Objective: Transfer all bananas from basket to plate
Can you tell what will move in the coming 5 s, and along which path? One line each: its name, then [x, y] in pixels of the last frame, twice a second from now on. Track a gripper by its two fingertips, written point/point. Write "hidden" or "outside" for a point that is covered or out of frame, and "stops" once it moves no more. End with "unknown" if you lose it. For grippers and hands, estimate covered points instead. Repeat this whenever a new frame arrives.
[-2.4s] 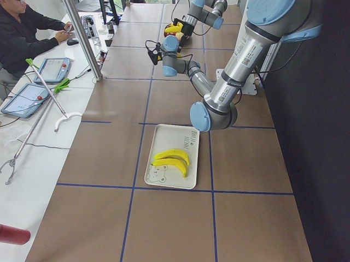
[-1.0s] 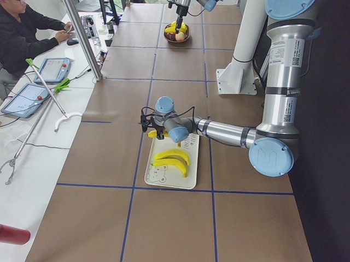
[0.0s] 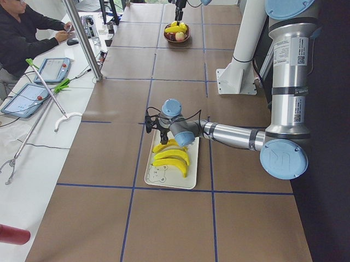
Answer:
yellow banana: [175, 29] [175, 29] [175, 29] [175, 29] [175, 29] [175, 28] [172, 25] [169, 22] [166, 19] [168, 28] [173, 44]
robot's left gripper: [162, 142]/[160, 127] [164, 135]/[162, 121] [163, 134]/[162, 119] [163, 133]/[162, 118] [163, 133]/[162, 119] [162, 133]/[161, 119] [162, 133]/[161, 119] [162, 132]/[161, 118] [158, 118]/[155, 103] [157, 95]/[152, 81] [160, 79]/[155, 65]
robot's right gripper: [178, 26]/[176, 21] [182, 25]/[180, 20] [182, 28]/[179, 22] [183, 31]/[180, 25] [182, 32]/[180, 27] [182, 31]/[180, 28] [180, 27]/[178, 24] [179, 22]/[178, 20] [172, 20]/[172, 19] [169, 28]/[169, 28] [179, 49]/[179, 49]

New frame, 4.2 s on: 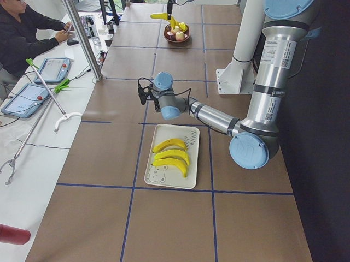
yellow banana: [165, 18] [170, 35] [175, 46] [176, 48] [178, 50] [179, 51] [179, 51] [180, 51] [171, 61] [166, 75] [169, 101]
robot's left gripper: [157, 107]/[153, 93] [158, 88]/[153, 74] [163, 74]/[158, 60] [171, 60]/[167, 46] [172, 57]/[169, 43] [175, 57]/[172, 43] [173, 53]/[172, 47] [173, 53]/[172, 47] [168, 57]/[167, 52] [156, 77]/[155, 72] [158, 108]/[158, 104]
robot's right gripper: [169, 21]/[170, 20] [172, 37]/[172, 37] [181, 52]/[181, 52] [185, 54]/[184, 54] [186, 55]/[185, 55] [186, 55]/[185, 55] [186, 54]/[185, 55] [186, 52]/[185, 53] [186, 48]/[184, 50] [181, 38]/[180, 40] [174, 33]/[174, 33]

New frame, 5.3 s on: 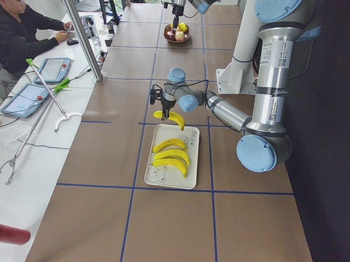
yellow banana: [171, 117] [175, 125] [174, 131] [173, 134] stops
robot's left gripper: [163, 120]/[163, 115] [168, 128]/[168, 124] [166, 134]/[166, 126] [166, 132]/[166, 121] [159, 129]/[161, 118] [143, 150]/[149, 136] [149, 187]/[154, 168] [152, 195]/[156, 175] [155, 197]/[157, 177] stops
robot's right gripper: [174, 34]/[173, 33] [173, 35]/[173, 33] [173, 35]/[173, 34] [171, 33]/[170, 30] [168, 24]/[166, 19] [168, 10]/[166, 6] [172, 6]/[171, 3] [171, 5]/[169, 3] [172, 6]/[171, 3] [172, 4]/[171, 1] [174, 2]/outside

